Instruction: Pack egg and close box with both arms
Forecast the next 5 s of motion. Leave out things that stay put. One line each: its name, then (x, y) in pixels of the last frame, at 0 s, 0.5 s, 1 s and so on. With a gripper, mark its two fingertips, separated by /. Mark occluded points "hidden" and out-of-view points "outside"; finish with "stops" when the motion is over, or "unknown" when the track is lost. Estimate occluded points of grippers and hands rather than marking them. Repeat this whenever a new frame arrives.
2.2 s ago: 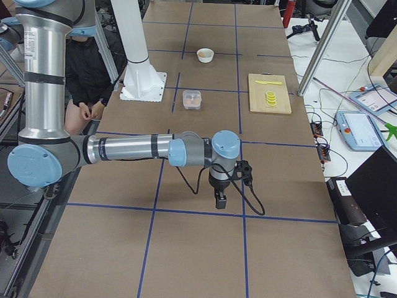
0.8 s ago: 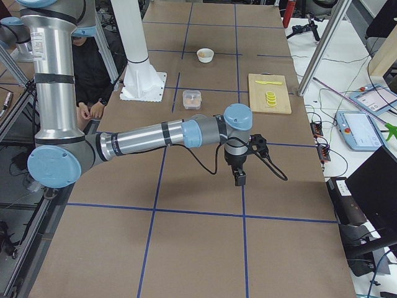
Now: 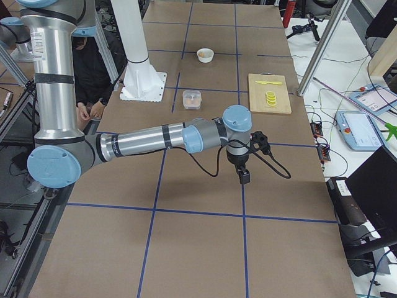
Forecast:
brown egg: (202, 55) (202, 55) (202, 55) (202, 55) (202, 55) (202, 55) (203, 55) (205, 54) (207, 53) (210, 53) (213, 55)
robot's left gripper: outside (235, 16)/(227, 20) (220, 36)/(213, 38) (209, 48)/(202, 50) (205, 52)/(199, 54) (204, 54)/(198, 56) (204, 56)/(198, 58) (204, 56)/(199, 58) (206, 57)/(201, 59) (213, 54)/(207, 55) (216, 57)/(209, 58)
robot's right gripper: (234, 163)/(243, 181) (232, 166)/(240, 184) (230, 167)/(238, 186) (230, 168)/(238, 187) (229, 169)/(236, 188) (227, 170)/(235, 189) stops

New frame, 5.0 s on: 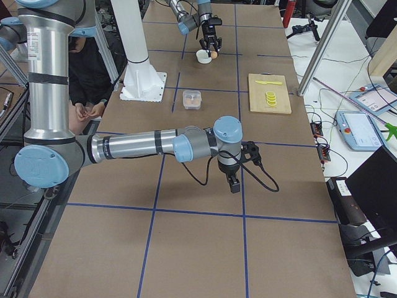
brown egg: (213, 55) (207, 71) (201, 83) (196, 93) stops
robot's left gripper: (216, 57)/(209, 58) (210, 73)/(203, 74) (202, 88)/(195, 90) (199, 91)/(190, 93) (200, 89)/(186, 92) (208, 83)/(194, 86) (228, 58)/(216, 62) (248, 19)/(239, 27) outside/(241, 4) outside outside
robot's right gripper: (226, 171)/(233, 190) (226, 171)/(234, 190) (227, 171)/(234, 190) (227, 172)/(234, 191) (227, 172)/(234, 191) (227, 172)/(234, 191) (226, 172)/(233, 191) (225, 173)/(232, 192) (225, 172)/(232, 191) (226, 169)/(233, 188) (224, 154)/(229, 172)

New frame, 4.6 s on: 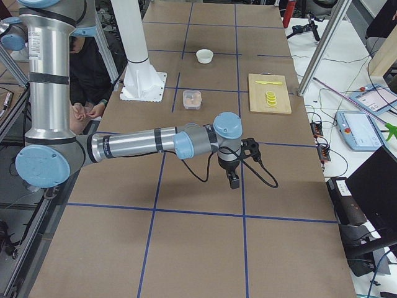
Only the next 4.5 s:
robot's right gripper: (226, 167)/(233, 186) (222, 148)/(227, 165) (215, 132)/(217, 144) (206, 115)/(206, 120) (199, 95)/(199, 100) (201, 91)/(201, 96) (209, 106)/(209, 110) (217, 140)/(217, 140) (216, 175)/(218, 182) (208, 182)/(212, 200)

